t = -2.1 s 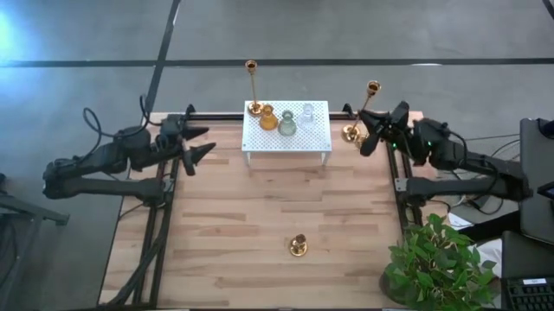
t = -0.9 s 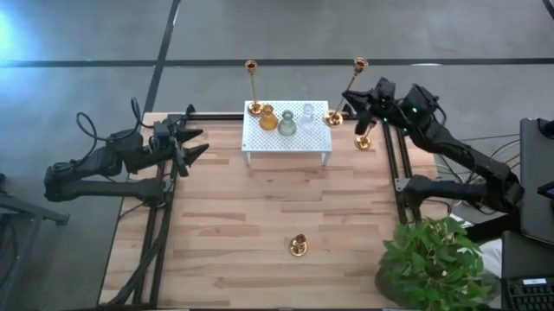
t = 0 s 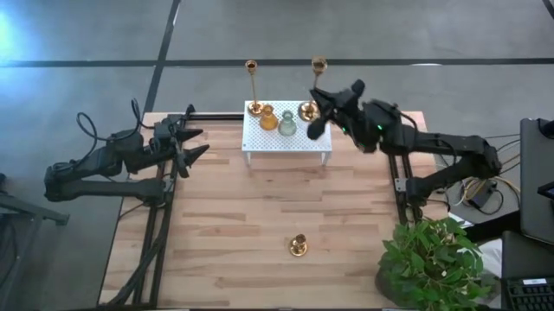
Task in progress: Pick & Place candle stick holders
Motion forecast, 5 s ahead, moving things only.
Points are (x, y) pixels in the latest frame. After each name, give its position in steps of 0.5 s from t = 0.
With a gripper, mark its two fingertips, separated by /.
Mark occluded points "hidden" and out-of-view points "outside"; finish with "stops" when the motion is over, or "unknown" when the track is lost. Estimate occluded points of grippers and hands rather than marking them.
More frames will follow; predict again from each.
tall gold candlestick holder: (313, 92) (303, 66) (313, 60) (325, 69) (324, 80) (323, 84) (321, 87) stops
robot's right gripper: (313, 90)/(313, 90) (303, 64)/(303, 64) (313, 57)/(313, 57) (323, 66)/(323, 66) (323, 76)/(323, 76) (322, 80)/(322, 80) (320, 84)/(320, 84) stops

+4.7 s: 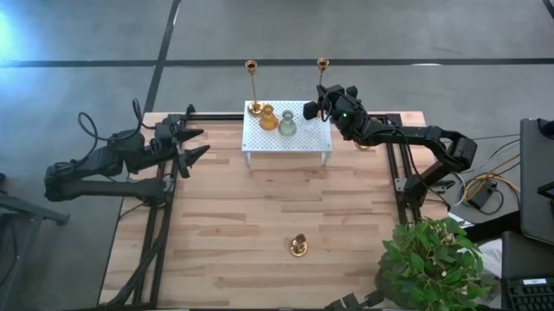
robot's right gripper: (318, 87)/(318, 87) (318, 88)/(318, 88) (316, 90)/(320, 89) (314, 91)/(323, 87) (330, 92)/(339, 88) (370, 133)/(376, 130) (367, 149)/(372, 147) (362, 150)/(369, 149) (361, 147)/(371, 145) (363, 140)/(373, 138) (360, 133)/(369, 132)

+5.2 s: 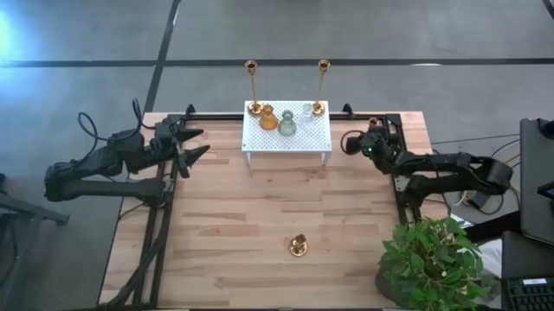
short gold candlestick holder: (366, 136) (365, 133) (365, 132) (372, 127) (370, 112) (341, 121) (321, 126) (316, 128) stops
robot's right gripper: (360, 132)/(368, 131) (362, 129)/(363, 129) (363, 129)/(363, 129) (369, 122)/(369, 122) (371, 105)/(371, 105) (340, 117)/(341, 117) (319, 122)/(319, 122) (315, 124)/(315, 123) (315, 125)/(315, 125) (311, 127)/(311, 126) (311, 126)/(311, 126)

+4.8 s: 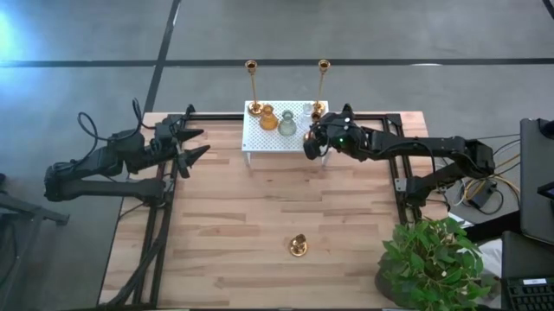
robot's right gripper: (311, 126)/(311, 126) (308, 128)/(308, 128) (307, 128)/(307, 128) (307, 127)/(308, 127) (307, 127)/(308, 127) (305, 130)/(310, 125) (306, 132)/(317, 123) (337, 142)/(345, 132) (343, 163)/(343, 151) (311, 189)/(304, 175) (304, 204)/(301, 197)

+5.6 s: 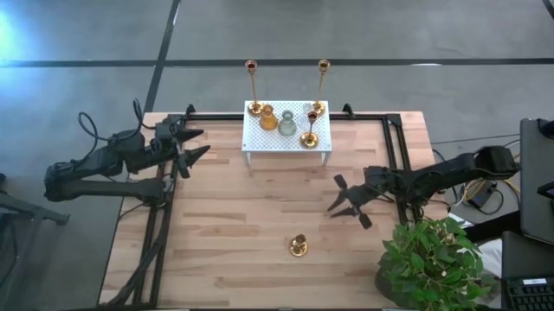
robot's right gripper: (329, 216)/(326, 212) (323, 222)/(320, 216) (315, 246)/(309, 239) (300, 246)/(296, 238) (298, 244)/(296, 242) (296, 244)/(296, 244) (300, 248)/(299, 247) (298, 253)/(293, 245) (294, 247)/(293, 245) stops

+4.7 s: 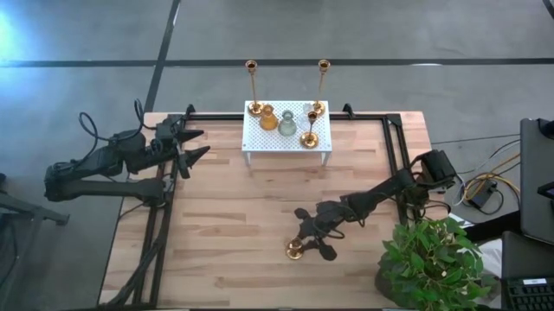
short gold candlestick holder: (295, 249) (290, 245) (281, 234) (265, 200) (265, 192) (265, 188) (268, 172) stops
robot's left gripper: (205, 132)/(212, 147) (205, 132)/(212, 147) (205, 132)/(212, 147) (205, 132)/(212, 147) (205, 132)/(212, 147) (218, 139)/(224, 154) (219, 155)/(231, 167) (229, 172)/(239, 186) (244, 169)/(254, 184) (258, 164)/(267, 178) (266, 164)/(273, 178)
robot's right gripper: (296, 252)/(292, 246) (290, 246)/(290, 245) (278, 233)/(278, 233) (262, 196)/(262, 196) (260, 187)/(260, 186) (261, 186)/(261, 186) (265, 166)/(265, 165) stops

